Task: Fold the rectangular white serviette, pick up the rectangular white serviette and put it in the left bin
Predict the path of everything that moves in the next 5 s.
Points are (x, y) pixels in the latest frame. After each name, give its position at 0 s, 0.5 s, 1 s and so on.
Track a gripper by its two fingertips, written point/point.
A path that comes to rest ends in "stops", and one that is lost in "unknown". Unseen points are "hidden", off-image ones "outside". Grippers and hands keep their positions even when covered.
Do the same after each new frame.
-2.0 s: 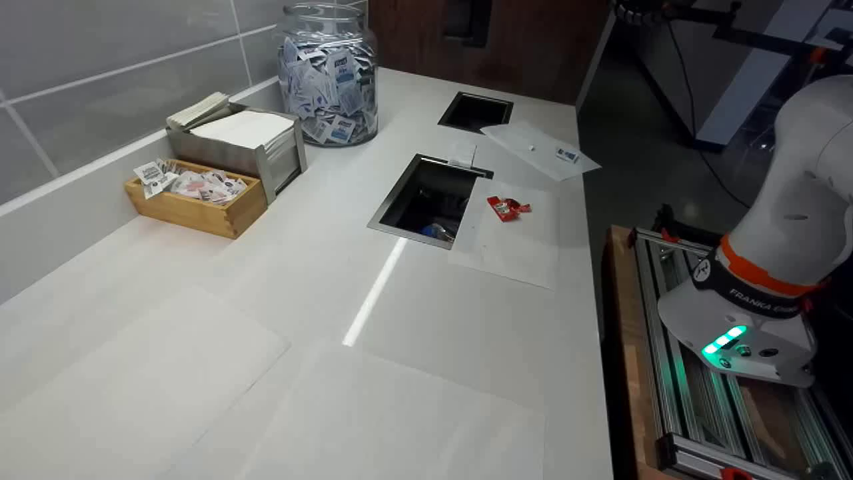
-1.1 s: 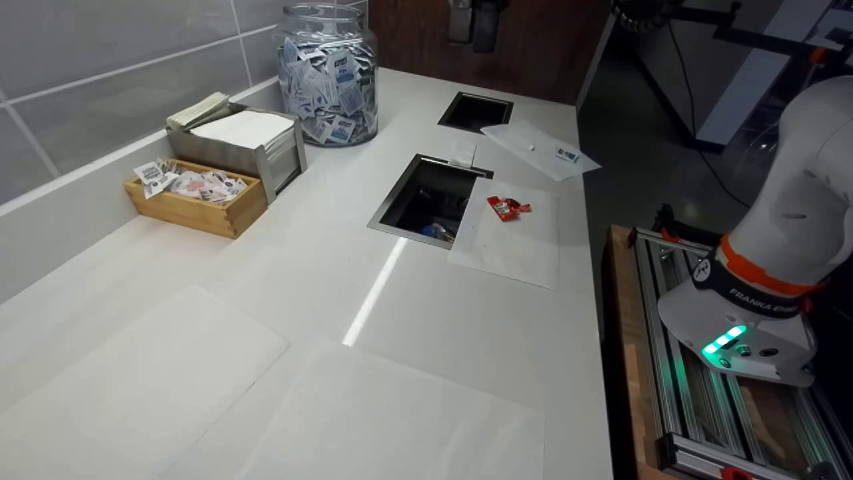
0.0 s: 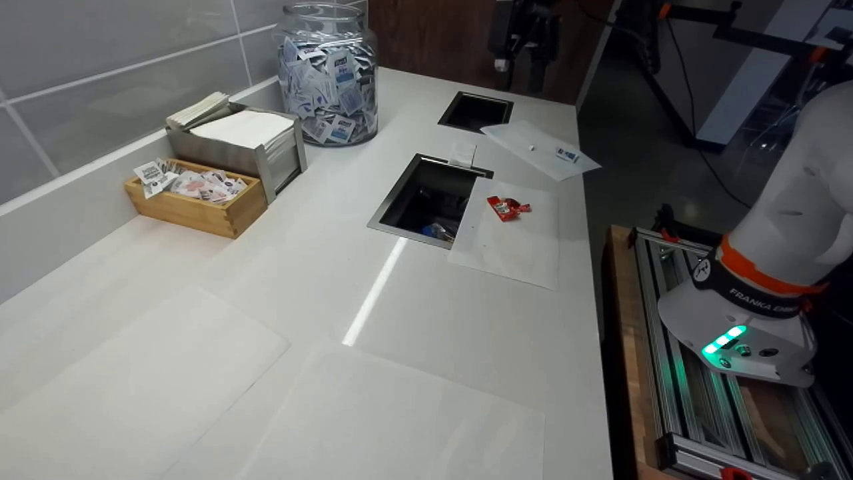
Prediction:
gripper: (533, 93)/(505, 93) (523, 89)/(493, 96) (499, 94)/(476, 109) (494, 100)/(474, 117) (481, 110)/(473, 130) (473, 132)/(469, 148) (480, 139)/(475, 155) (480, 140)/(474, 155) (473, 142)/(467, 157) (466, 150)/(461, 165) (462, 151)/(459, 159)

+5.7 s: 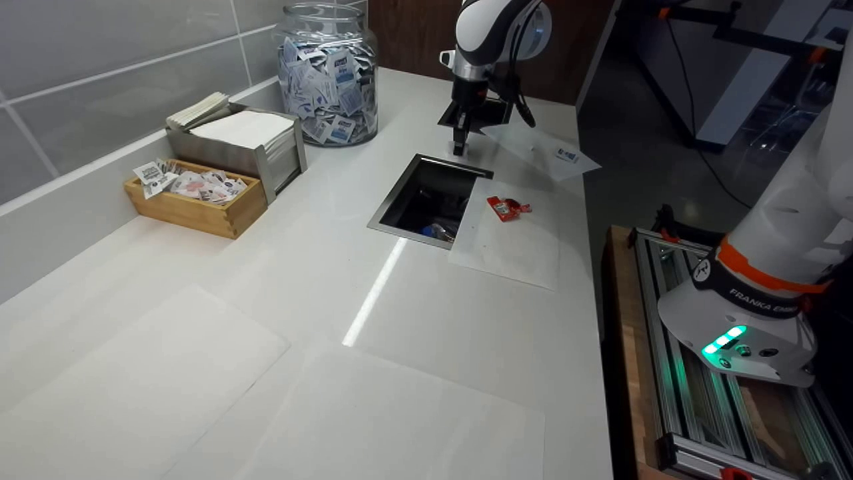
gripper: (459, 154)/(459, 154) (459, 151)/(457, 157) (464, 142)/(458, 157) (470, 141)/(464, 156) (464, 148)/(458, 158) (460, 153)/(458, 155) (463, 152)/(461, 153) (473, 137)/(460, 142) (486, 137)/(462, 139) (490, 141)/(462, 140) (485, 144)/(455, 140)

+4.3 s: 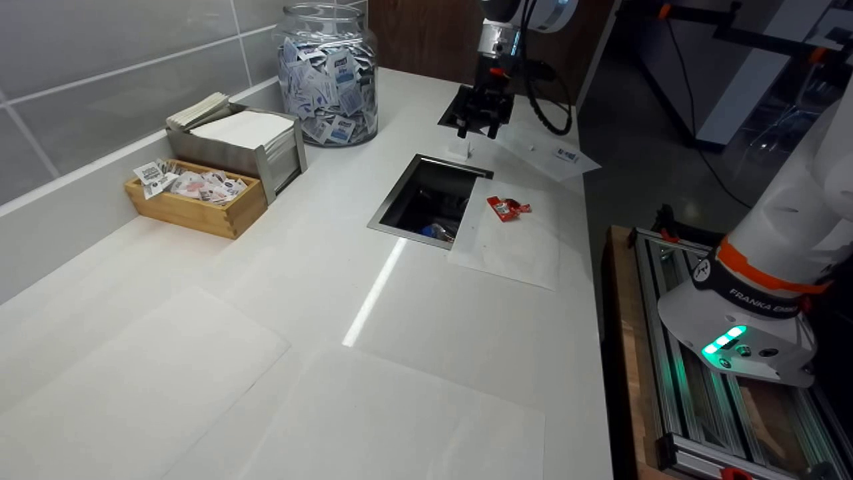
gripper: (490, 138)/(463, 138) (486, 144)/(457, 141) (482, 143)/(452, 138) (472, 151)/(443, 145) (470, 154)/(440, 148) (470, 147)/(442, 144) (471, 147)/(451, 148) (464, 147)/(460, 148) (458, 143)/(458, 143) (464, 134)/(464, 134) (486, 141)/(486, 141)

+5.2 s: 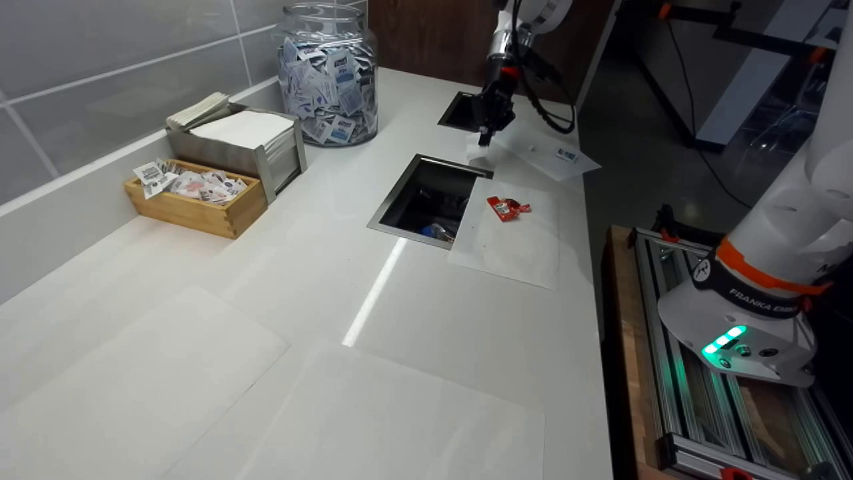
small white serviette: (477, 148) (465, 153) (463, 153) (461, 152) (460, 151) (460, 151) (460, 151) (460, 150) (458, 148) (454, 147) (450, 146)
gripper: (485, 147)/(485, 147) (475, 157)/(475, 157) (473, 155)/(469, 154) (475, 134)/(457, 136) (485, 121)/(468, 134) (465, 120)/(456, 138) (461, 131)/(455, 149) (466, 146)/(463, 160) (463, 150)/(462, 153) (460, 156)/(460, 156) (458, 147)/(458, 148)

